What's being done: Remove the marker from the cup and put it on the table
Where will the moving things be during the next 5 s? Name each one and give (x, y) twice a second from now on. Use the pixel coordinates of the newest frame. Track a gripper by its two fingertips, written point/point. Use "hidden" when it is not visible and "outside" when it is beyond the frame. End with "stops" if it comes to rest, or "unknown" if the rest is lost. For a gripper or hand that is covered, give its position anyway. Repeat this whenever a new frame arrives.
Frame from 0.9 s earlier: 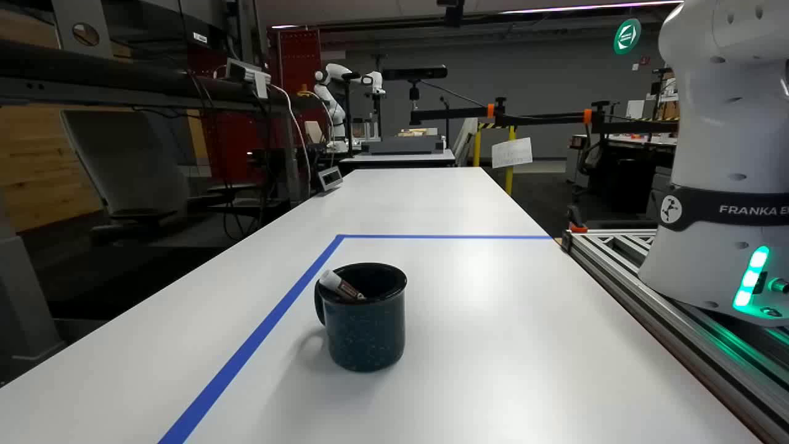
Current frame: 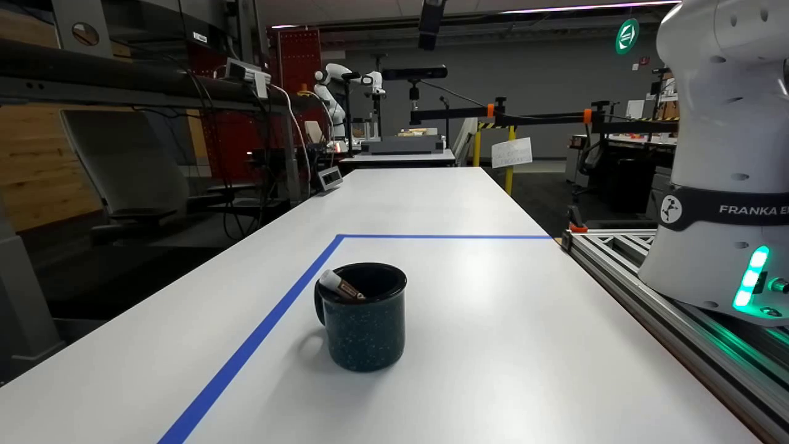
gripper: (425, 51)/(428, 38) (372, 110)/(384, 110) (369, 141)/(390, 144) (342, 185)/(371, 202) (355, 232)/(383, 254) (355, 239)/(373, 257) (351, 252)/(357, 257) (359, 267)/(372, 276) (354, 281)/(368, 292) (344, 293)/(357, 305) (342, 309)/(349, 316)

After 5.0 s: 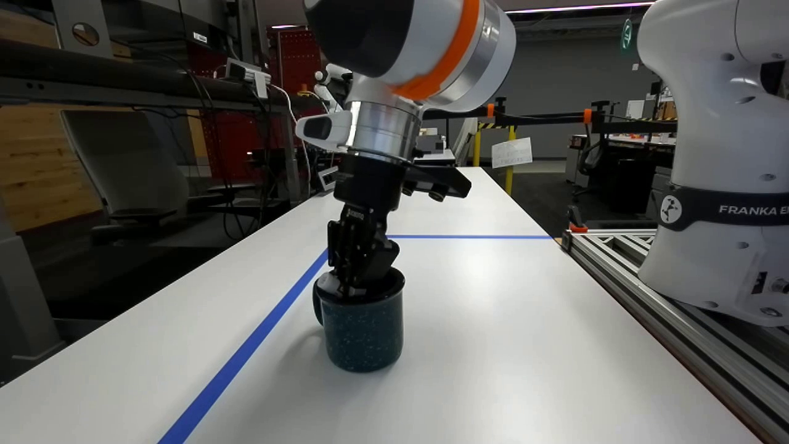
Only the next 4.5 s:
white marker with red-brown cap: (355, 305) (352, 270) (355, 197) (404, 209) (434, 241) (440, 265) (438, 277) stops
gripper: (342, 309)/(349, 316) (337, 281)/(344, 286) (340, 202)/(345, 204) (396, 208)/(399, 210) (424, 245)/(427, 248) (431, 273)/(435, 277) (414, 277)/(429, 292) (391, 246)/(407, 264) (387, 194)/(386, 203) (401, 172)/(394, 178)

